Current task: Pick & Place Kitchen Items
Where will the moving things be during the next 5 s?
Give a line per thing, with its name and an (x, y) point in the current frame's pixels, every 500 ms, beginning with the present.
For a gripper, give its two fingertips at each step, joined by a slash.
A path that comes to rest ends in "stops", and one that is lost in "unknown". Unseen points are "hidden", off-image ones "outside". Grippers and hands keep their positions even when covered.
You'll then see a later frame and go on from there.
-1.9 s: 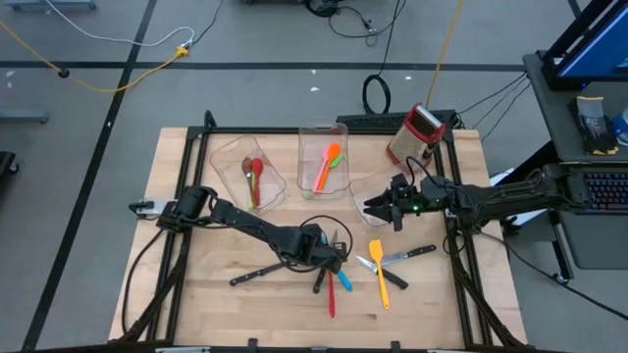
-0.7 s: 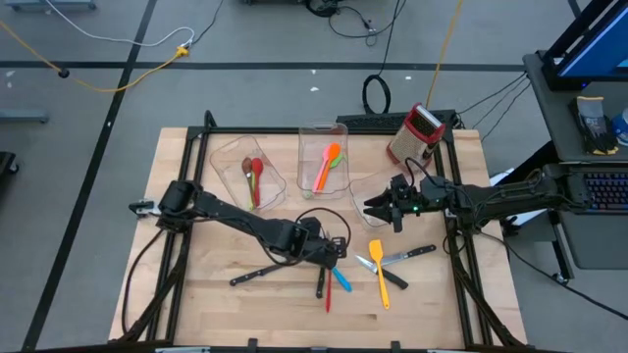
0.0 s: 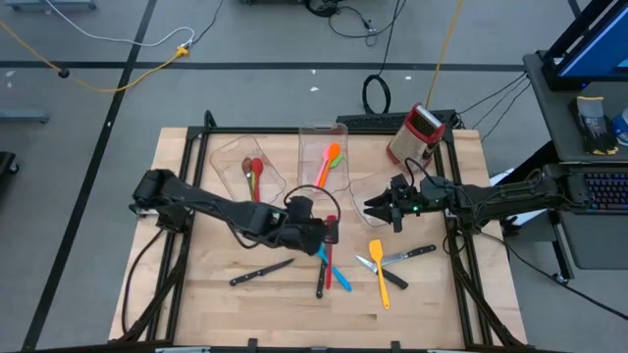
red spatula: (330, 252) (329, 234) (336, 221) (330, 164) (327, 161) (325, 159) (323, 160) (322, 165) stops
robot's left gripper: (329, 226)/(329, 226) (325, 208)/(325, 208) (330, 195)/(330, 195) (326, 141)/(326, 141) (315, 114)/(315, 114) (322, 124)/(322, 124) (326, 139)/(326, 139) (326, 149)/(326, 149) (324, 148)/(327, 148) (325, 151)/(335, 152) (333, 160)/(342, 161)

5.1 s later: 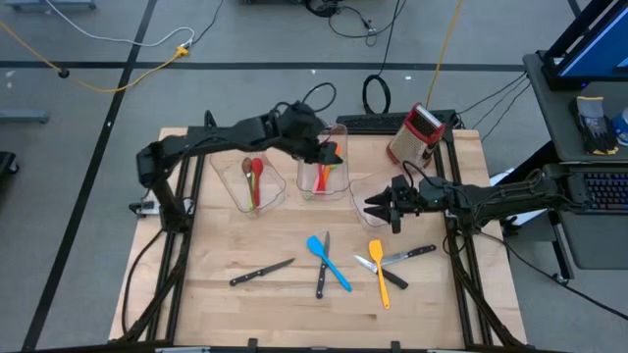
black-handled knife with narrow blade: (262, 272) (262, 272) (262, 272) (262, 272) (262, 272) (262, 272) (262, 272) (262, 272) (263, 272) (267, 266) (277, 265)
robot's left gripper: (332, 161)/(342, 162) (312, 208)/(324, 212) (282, 241)/(296, 247) (243, 232)/(253, 244) (241, 239)/(247, 255) (244, 256)/(251, 270) (243, 266)/(248, 280) (245, 270)/(249, 283) (246, 270)/(248, 278) (247, 275)/(248, 278) (255, 276)/(256, 278)

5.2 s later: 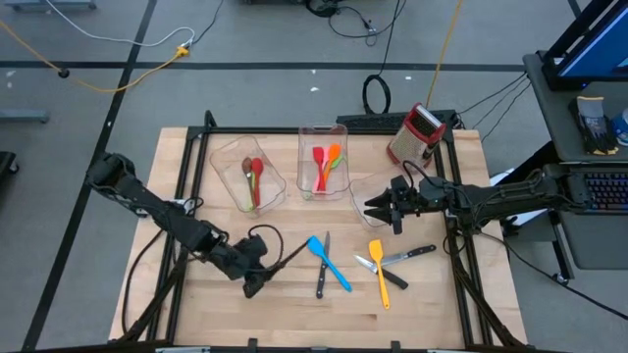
black-handled knife with narrow blade: (281, 265) (306, 252) (296, 236) (311, 222) (319, 210) (339, 195) (368, 179) (386, 169) (389, 167) stops
robot's left gripper: (270, 276)/(271, 278) (300, 269)/(299, 271) (298, 257)/(297, 260) (310, 240)/(310, 242) (313, 223)/(313, 225) (322, 215)/(323, 217) (355, 204)/(356, 206) (372, 184)/(374, 186) (379, 186)/(381, 188) (375, 182)/(377, 185) (375, 181)/(378, 184)
robot's right gripper: (364, 211)/(364, 204) (364, 211)/(364, 204) (364, 211)/(364, 204) (364, 205)/(363, 198) (371, 194)/(368, 187) (388, 202)/(385, 193) (417, 207)/(410, 197) (419, 213)/(413, 204) (398, 205)/(396, 196) (389, 200)/(389, 188) (379, 191)/(382, 177)

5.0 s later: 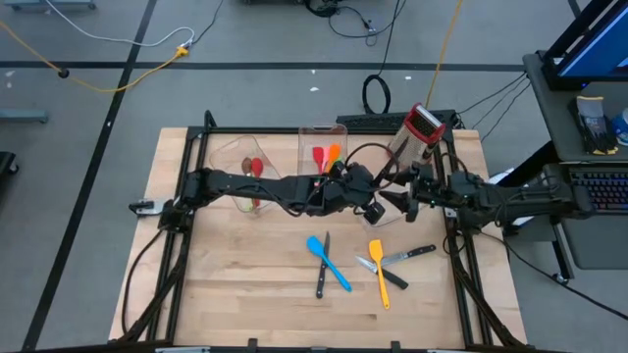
black-handled knife with narrow blade: (390, 165) (388, 162) (391, 168) (391, 165) (392, 165) (392, 167) (393, 167) (396, 167) (396, 170) (395, 169) (393, 178)
robot's left gripper: (375, 181)/(378, 184) (375, 182)/(378, 185) (377, 186)/(379, 189) (379, 186)/(381, 188) (379, 186)/(381, 188) (374, 184)/(383, 194) (365, 184)/(377, 199) (359, 178)/(371, 194) (338, 166)/(348, 181) (341, 156)/(345, 172) (342, 145)/(345, 161)
robot's right gripper: (379, 191)/(382, 177) (375, 185)/(379, 170) (376, 179)/(381, 165) (373, 178)/(376, 170) (374, 176)/(374, 174) (374, 176)/(374, 175) (375, 176)/(376, 174) (383, 173)/(383, 172) (382, 176)/(383, 176) (382, 170)/(383, 171) (379, 178)/(380, 179)

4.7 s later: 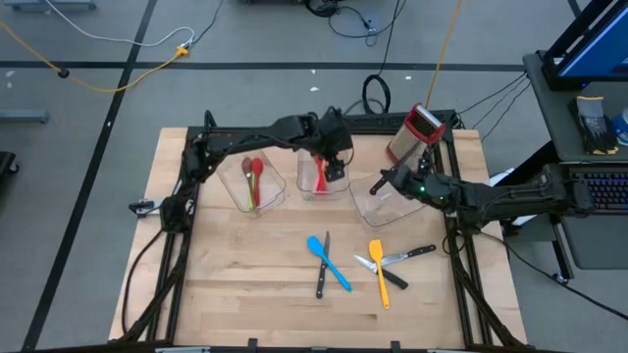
black-handled knife with narrow blade: (394, 170) (392, 184) (393, 193) (396, 197) (396, 200) (396, 202) (395, 204) (392, 204) stops
robot's left gripper: (340, 150)/(344, 166) (344, 142)/(346, 157) (344, 124)/(350, 139) (327, 119)/(335, 134) (296, 127)/(304, 141) (295, 134)/(303, 148) (295, 134)/(303, 148) (295, 134)/(303, 148) (295, 135)/(303, 149) (297, 140)/(304, 154) (301, 148)/(307, 162)
robot's right gripper: (381, 171)/(382, 172) (377, 184)/(378, 185) (378, 197)/(379, 199) (383, 201)/(384, 203) (385, 202)/(386, 204) (384, 206)/(385, 208) (383, 208)/(385, 210) (382, 206)/(385, 211) (379, 204)/(381, 209) (380, 206)/(380, 207) (389, 224)/(389, 224)

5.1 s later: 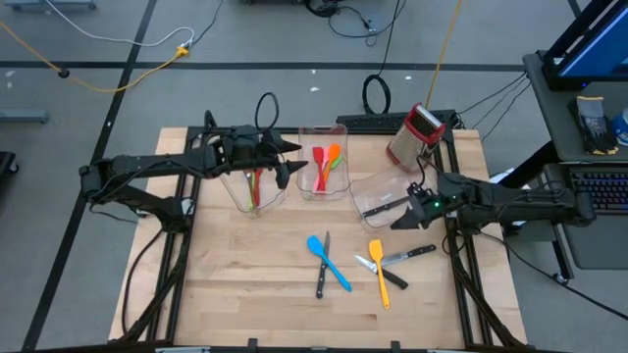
robot's left gripper: (302, 148)/(308, 163) (309, 161)/(314, 176) (306, 182)/(314, 196) (305, 189)/(314, 201) (332, 214)/(345, 225) (327, 249)/(344, 250) (329, 245)/(345, 247) (339, 253)/(354, 249) (335, 282)/(351, 274) (338, 274)/(353, 266) (331, 279)/(347, 270)
robot's right gripper: (391, 227)/(391, 227) (396, 230)/(396, 230) (404, 208)/(404, 208) (411, 202)/(411, 201) stops

